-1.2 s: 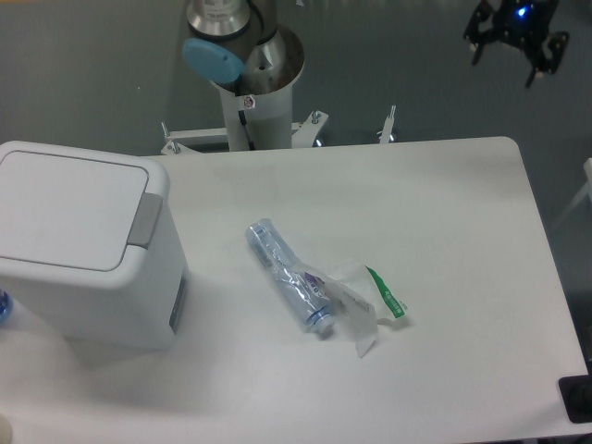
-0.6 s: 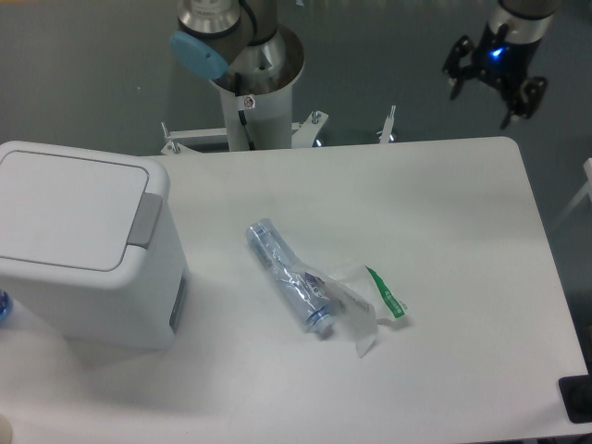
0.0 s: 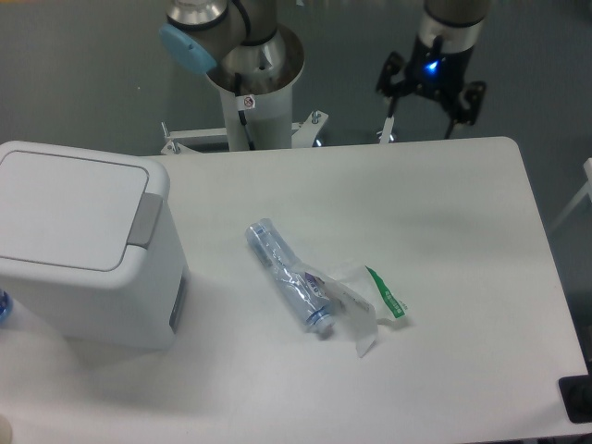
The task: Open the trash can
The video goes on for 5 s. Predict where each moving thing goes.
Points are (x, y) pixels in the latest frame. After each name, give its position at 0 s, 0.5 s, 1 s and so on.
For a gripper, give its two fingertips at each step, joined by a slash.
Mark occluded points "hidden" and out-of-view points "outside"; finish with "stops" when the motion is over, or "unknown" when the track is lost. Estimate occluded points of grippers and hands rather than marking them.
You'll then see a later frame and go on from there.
white trash can lid: (68, 210) (68, 210) (68, 210) (68, 210) (68, 210) (63, 206) (38, 187) (13, 168) (5, 164) stops
gripper: (450, 135)/(396, 117) (397, 170)/(341, 153) (324, 197)/(267, 176) (293, 232)/(229, 209) (242, 251)/(174, 233) (222, 251)/(155, 232) (213, 256)/(147, 237) (214, 259)/(149, 240) (218, 262)/(150, 242) (305, 260)/(238, 249) (396, 243)/(333, 231)

